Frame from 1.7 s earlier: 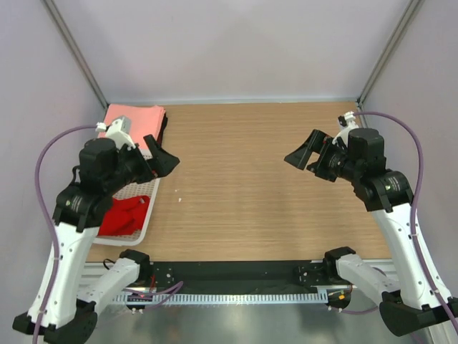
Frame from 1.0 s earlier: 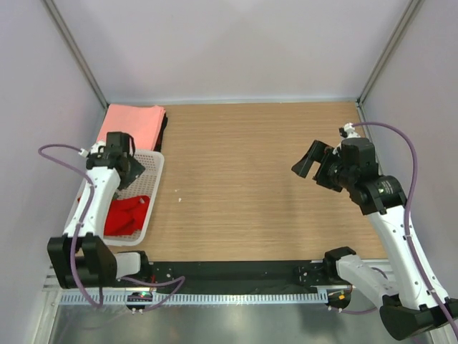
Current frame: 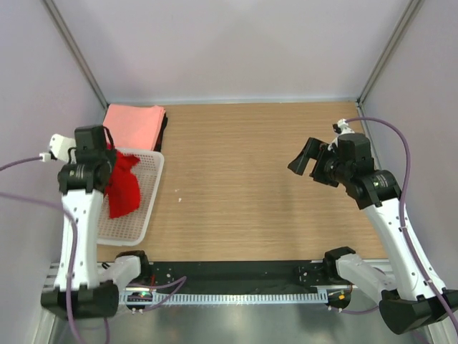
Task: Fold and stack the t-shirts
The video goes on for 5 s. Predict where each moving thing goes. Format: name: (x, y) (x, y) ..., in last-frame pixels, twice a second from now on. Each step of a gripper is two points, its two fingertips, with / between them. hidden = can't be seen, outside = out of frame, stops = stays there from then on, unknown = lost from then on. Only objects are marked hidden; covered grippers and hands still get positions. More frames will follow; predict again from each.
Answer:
red t-shirt: (120, 183) (217, 183) (258, 184) (258, 186) (258, 186) (258, 179) (259, 156) (271, 173) (278, 178) stops
robot's left gripper: (107, 159)/(107, 159) (216, 118)/(217, 117) (201, 184)/(215, 176) (188, 183)/(200, 174) (218, 198)/(233, 194) (226, 193)/(226, 193) (207, 141)/(207, 141) (188, 191)/(199, 188) (215, 190)/(227, 188) (230, 187)/(241, 185) (241, 194)/(242, 193)
robot's right gripper: (290, 165)/(313, 173) (299, 159)/(324, 168) (286, 175)/(304, 182) (268, 169)/(279, 173) (267, 165)/(273, 167) (271, 166)/(271, 166) (317, 129)/(317, 129) (313, 201)/(318, 203) (284, 147)/(294, 151) (269, 159)/(279, 161) (258, 182)/(269, 184)

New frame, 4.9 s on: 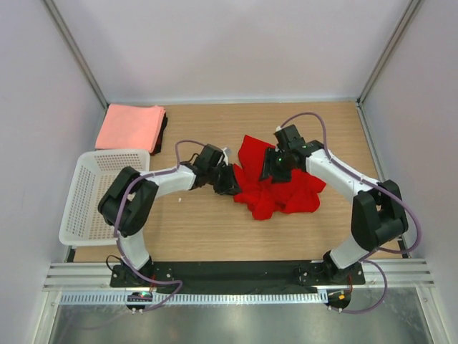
red t-shirt: (278, 178) (279, 177) (280, 175) (272, 180) (257, 190) (247, 198) (255, 196) (255, 196) (255, 196) (258, 189) (271, 170)
robot's left gripper: (240, 194)/(242, 193) (240, 182)/(240, 182) (250, 152)/(250, 152) (238, 123)/(238, 123) (222, 117)/(222, 117) (214, 167)/(225, 164) (192, 168)/(204, 165) (188, 155)/(199, 152) (190, 163)/(201, 160) (195, 161)/(195, 161) (181, 127)/(181, 127)
robot's right gripper: (260, 180)/(271, 182) (278, 184)/(278, 184) (276, 186)/(276, 186) (294, 137)/(294, 137) (295, 124)/(295, 124) (320, 176)/(320, 176) (313, 159)/(322, 162) (278, 153)/(287, 153) (269, 154)/(277, 154) (278, 155)/(278, 155) (345, 114)/(345, 114)

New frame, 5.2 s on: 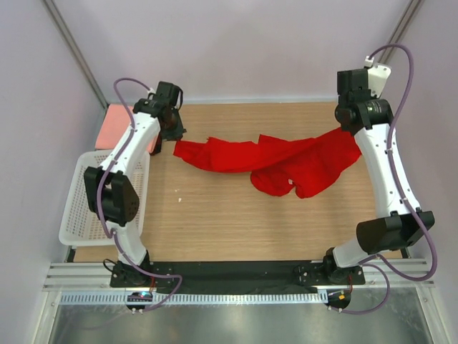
red t-shirt: (284, 160) (261, 170) (259, 171) (259, 171) (258, 171) (249, 172) (245, 172) stops
robot's left gripper: (179, 139)/(179, 139) (170, 171)/(178, 169) (205, 180)/(213, 178) (213, 189)/(220, 186) (213, 187)/(213, 187) (198, 174)/(199, 173) (196, 181)/(198, 180) (198, 186)/(204, 184) (200, 190)/(204, 188) (202, 188)/(205, 187) (205, 186)/(205, 186)
robot's right gripper: (361, 117)/(361, 117) (335, 150)/(335, 150) (324, 159)/(324, 159) (322, 157)/(322, 157) (317, 158)/(317, 158) (283, 152)/(283, 152) (277, 152)/(277, 152) stops

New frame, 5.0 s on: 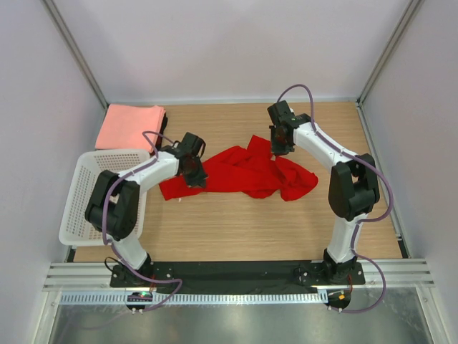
red t-shirt: (245, 172) (243, 171) (242, 171) (242, 171) (242, 171) (242, 171) (245, 162) (263, 142) (291, 182) (251, 180) (282, 169)
robot's left gripper: (205, 186)/(205, 186) (179, 171)/(179, 171) (175, 172)/(175, 172) (177, 172)/(177, 172) (178, 172)/(178, 172) (179, 172)/(179, 172) (180, 161)/(180, 161) (150, 127)/(150, 127) (145, 148)/(145, 148) (162, 112)/(162, 112) (126, 135)/(126, 135)
robot's right gripper: (277, 155)/(277, 155) (257, 140)/(258, 140) (289, 136)/(297, 138) (281, 148)/(287, 148) (282, 148)/(289, 148) (284, 152)/(289, 152) (294, 144)/(294, 144) (401, 105)/(401, 105) (421, 128)/(421, 128) (340, 74)/(340, 74) (445, 129)/(445, 129)

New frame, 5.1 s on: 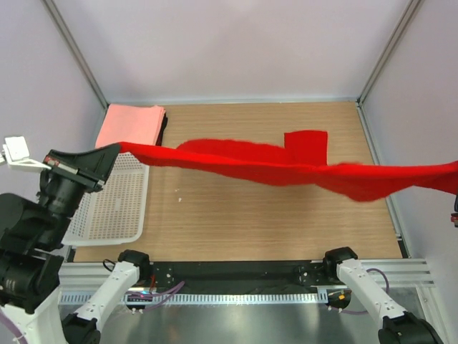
red t-shirt: (295, 166) (269, 190) (249, 182) (245, 170) (255, 168) (273, 166) (288, 186) (256, 174) (241, 168) (245, 144) (245, 149)
robot's left gripper: (119, 140)/(119, 140) (145, 114)/(145, 114) (179, 110)/(179, 110) (178, 109)/(178, 109) (171, 112)/(171, 112) (127, 78)/(127, 78) (111, 116)/(111, 116) (141, 69)/(141, 69) (180, 92)/(180, 92) (177, 91)/(177, 91) (177, 96)/(177, 96)
robot's right gripper: outside (394, 77)/(394, 77) (306, 97)/(306, 97) (303, 94)/(303, 94) (310, 97)/(310, 97) (380, 63)/(380, 63) outside (353, 42)/(353, 42) (311, 88)/(311, 88) (307, 104)/(307, 104) (300, 129)/(300, 129)

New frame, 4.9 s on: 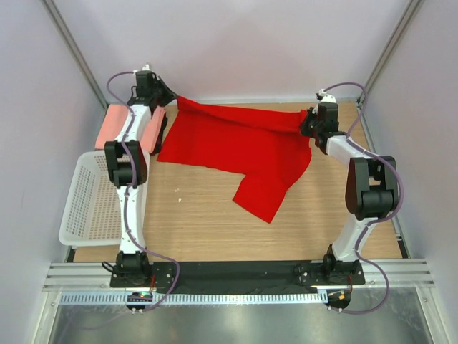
red t-shirt: (245, 149) (245, 149) (245, 153) (257, 164) (263, 166) (263, 155) (282, 172) (260, 186) (252, 184) (248, 179) (245, 178)
robot's left gripper: (177, 96)/(177, 96) (178, 120)/(178, 120) (187, 138)/(187, 138) (189, 158)/(189, 158) (183, 137)/(183, 137) (155, 93)/(155, 93) (129, 106)/(129, 106) (172, 102)/(172, 102) (183, 120)/(183, 120) (182, 109)/(182, 109) (181, 119)/(181, 119)
robot's right gripper: (301, 126)/(301, 126) (299, 145)/(299, 145) (305, 158)/(305, 158) (326, 166)/(326, 166) (331, 150)/(331, 150) (386, 89)/(386, 89) (453, 105)/(453, 105) (349, 82)/(349, 82) (312, 113)/(312, 113) (309, 118)/(309, 118) (317, 124)/(317, 124)

